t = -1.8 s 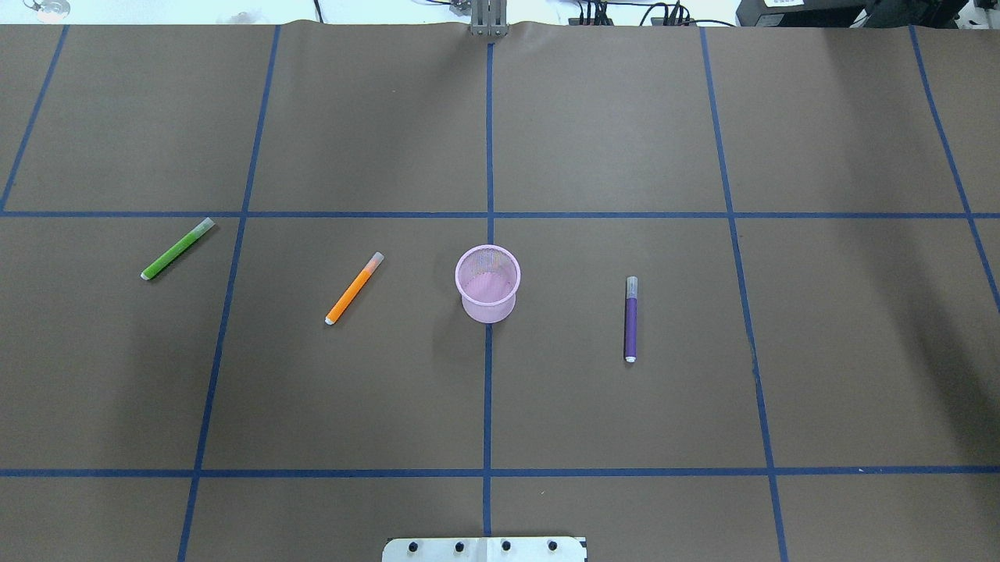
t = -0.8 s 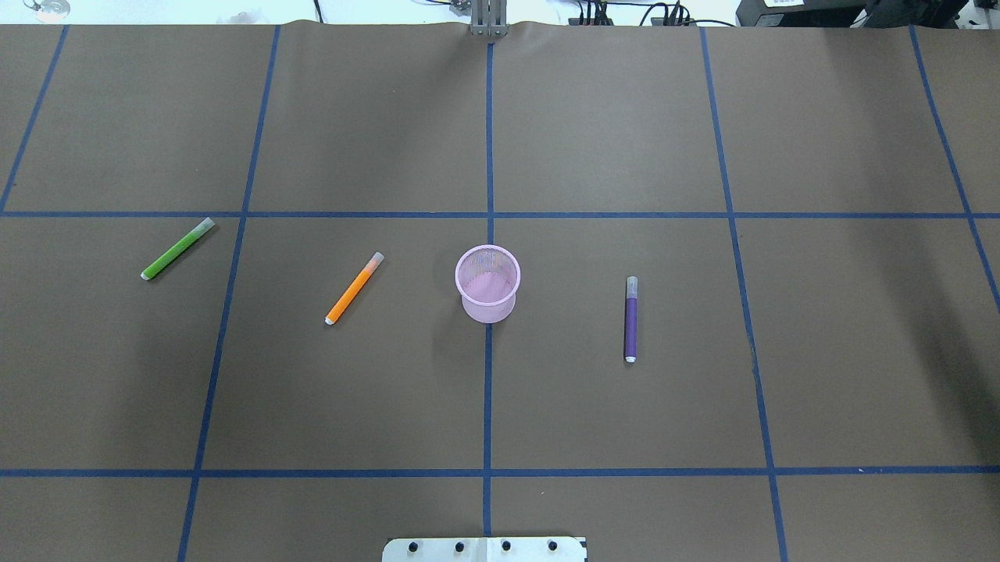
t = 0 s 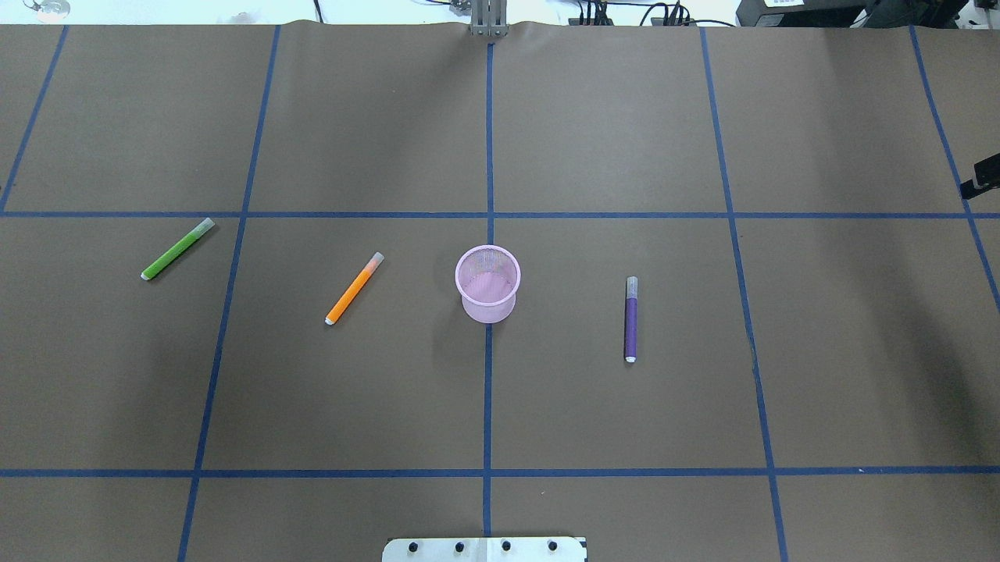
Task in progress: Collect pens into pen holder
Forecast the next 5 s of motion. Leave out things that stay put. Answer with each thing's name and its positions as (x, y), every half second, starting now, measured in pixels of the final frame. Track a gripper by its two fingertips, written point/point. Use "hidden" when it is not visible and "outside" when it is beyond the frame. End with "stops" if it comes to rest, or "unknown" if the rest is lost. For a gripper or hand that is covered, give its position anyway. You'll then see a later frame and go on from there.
robot's left gripper: outside outside/(26, 201) stops
robot's right gripper: (966, 195)/outside outside outside outside outside outside outside outside outside stops

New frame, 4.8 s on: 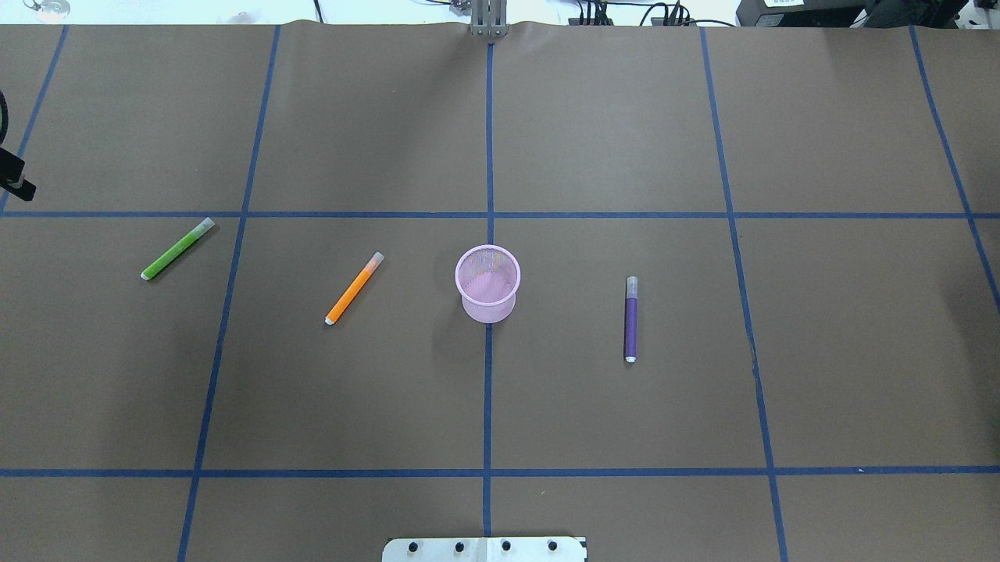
yellow pen: hidden hidden hidden (968, 207) (851, 174) (735, 161) (630, 177) (548, 214) (488, 240) (493, 249) (491, 273)
robot's left gripper: outside/(30, 196) outside/(30, 196) outside/(32, 194) outside/(53, 185) (57, 194)/(114, 197) (113, 185)/(168, 191) (147, 192)/(200, 201) (157, 199)/(210, 209) (169, 203)/(223, 217) (192, 210)/(246, 224) (245, 224)/(298, 238)
robot's right gripper: outside outside outside (971, 211)/(980, 210) (840, 177)/(849, 178) (734, 165)/(743, 167) (577, 186)/(588, 189) (484, 246)/(495, 249) (479, 246)/(490, 249) (487, 238)/(500, 242) (480, 235)/(532, 248)

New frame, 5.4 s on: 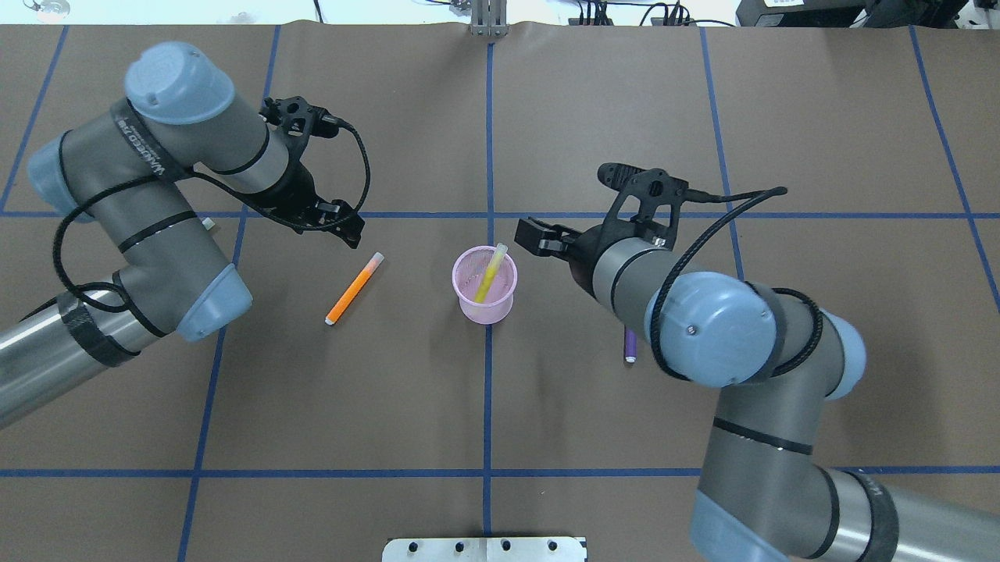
orange pen: (355, 289) (355, 289) (355, 289) (355, 289) (356, 290) (372, 268) (391, 241) (444, 226) (482, 237) (484, 256) (491, 278)
robot's left gripper: (306, 229)/(355, 243) (340, 250)/(383, 263) (344, 265)/(381, 276) (348, 280)/(376, 289) (351, 282)/(371, 289) (360, 281)/(369, 284) (387, 240)/(397, 244) (436, 208)/(446, 214) (480, 229)/(490, 235) (484, 234)/(497, 242) (457, 216)/(512, 246)
robot's right gripper: (530, 225)/(593, 238) (595, 206)/(656, 219) (615, 204)/(676, 217) (615, 204)/(677, 217) (615, 203)/(677, 216) (616, 202)/(678, 215) (637, 200)/(699, 213) (661, 194)/(722, 207) (671, 186)/(731, 200) (672, 188)/(733, 202) (659, 209)/(718, 222)

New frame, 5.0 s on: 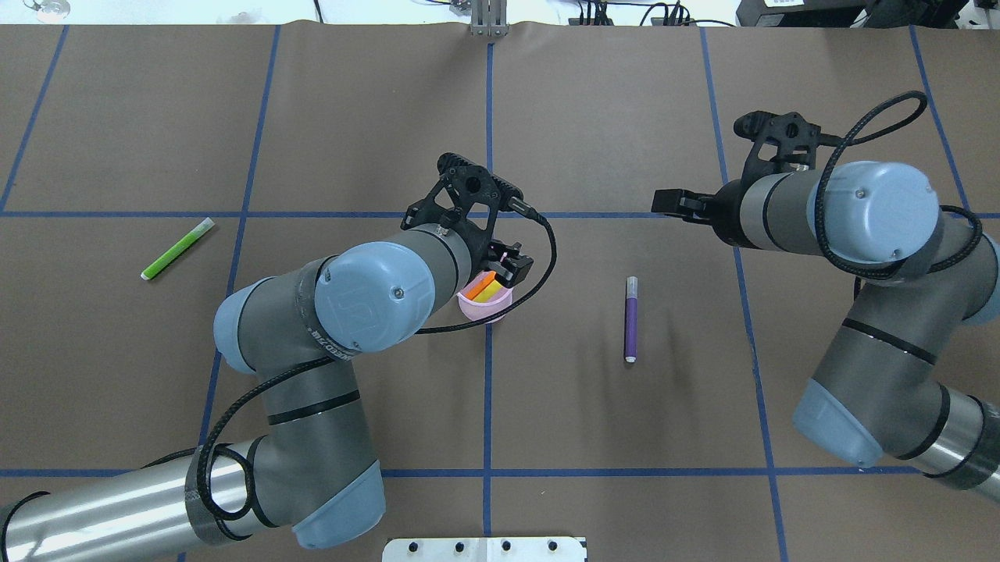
purple pen: (631, 318) (631, 318) (631, 318) (631, 318) (631, 318) (631, 318) (633, 319) (628, 308) (603, 273) (560, 230) hidden
robot's left gripper: (459, 216)/(512, 246) (404, 204)/(465, 216) (371, 188)/(432, 202) (364, 192)/(424, 206) (365, 195)/(425, 209) (366, 197)/(426, 211) (367, 197)/(426, 211) (366, 195)/(426, 209) (338, 195)/(398, 211) (243, 191)/(301, 211) (215, 191)/(272, 210)
robot's right gripper: (660, 207)/(719, 220) (615, 255)/(672, 264) (617, 267)/(672, 269) (609, 281)/(659, 284) (608, 293)/(651, 296) (606, 310)/(644, 312) (619, 316)/(643, 317) (626, 314)/(637, 315) (594, 269)/(604, 271) (547, 207)/(558, 211) (518, 196)/(529, 200)

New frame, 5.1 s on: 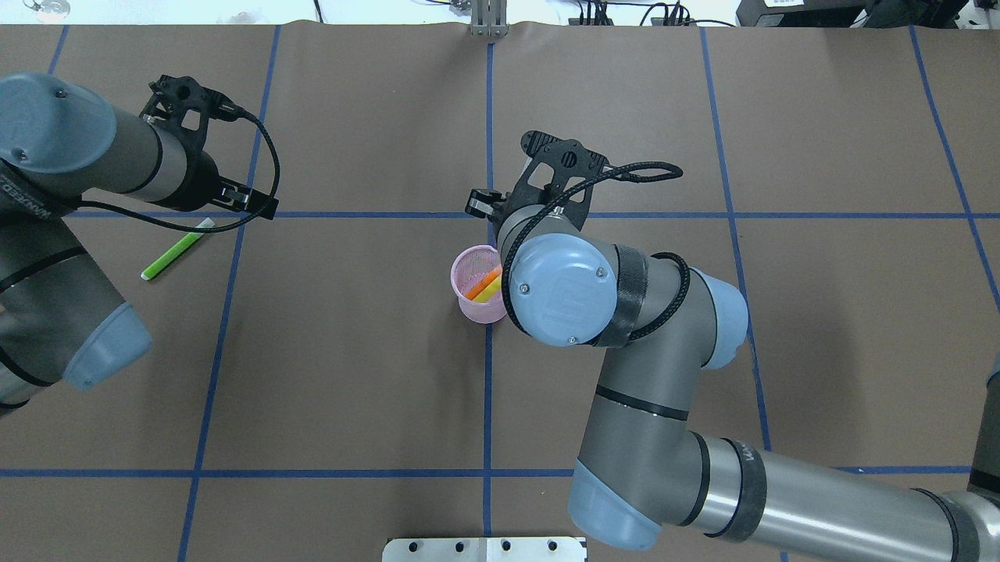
green pen: (178, 250) (178, 250) (178, 250) (178, 250) (178, 250) (178, 250) (178, 250) (179, 251) (182, 253) (184, 256) (201, 238)
robot's left gripper: (213, 190)/(271, 210) (209, 188)/(267, 207) (165, 180)/(218, 206) (123, 194)/(164, 223) (145, 214)/(179, 243) (170, 227)/(205, 259) (179, 234)/(210, 262) (183, 238)/(208, 262) (184, 240)/(206, 260) (191, 248)/(197, 254) (203, 234)/(209, 240)
robot's right gripper: (509, 202)/(520, 206) (487, 231)/(501, 235) (473, 225)/(530, 242) (585, 179)/(648, 198) (668, 171)/(729, 189) (677, 173)/(738, 191) stops

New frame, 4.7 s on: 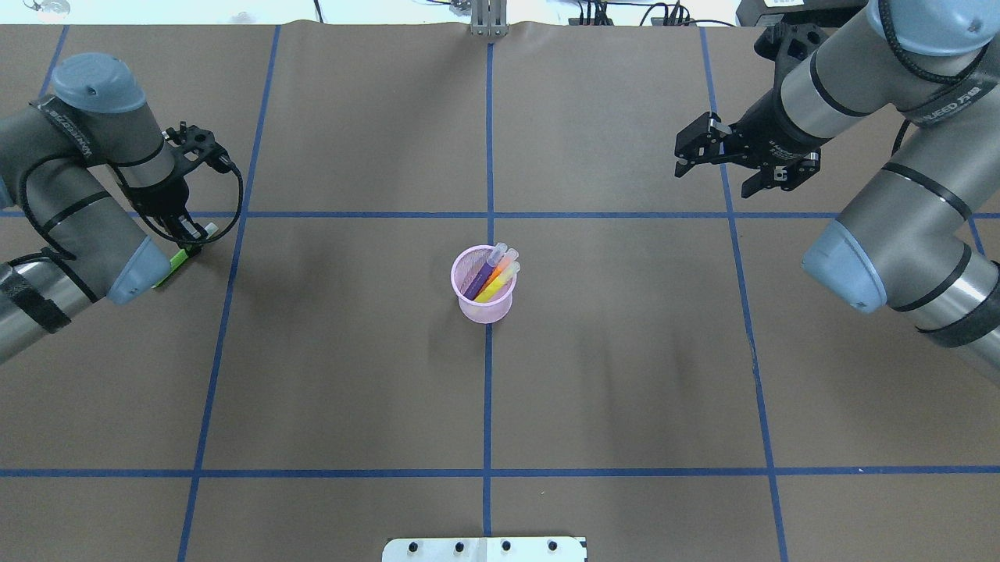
green pen: (184, 256) (225, 226) (325, 199) (442, 227) (495, 243) (474, 267) (467, 273) stops
robot's left gripper: (191, 247)/(197, 252) (222, 215)/(228, 221) (332, 187)/(340, 195) (457, 208)/(466, 217) (497, 225)/(506, 233) (491, 220)/(513, 237) (347, 179)/(399, 218) (107, 159)/(164, 179) outside/(4, 176) outside outside
robot's right gripper: (678, 173)/(739, 192) (680, 170)/(741, 189) (702, 163)/(763, 182) (724, 159)/(785, 178) (731, 162)/(792, 180) (733, 163)/(794, 181) (764, 160)/(826, 175) (866, 154)/(930, 159) (965, 162)/outside outside outside

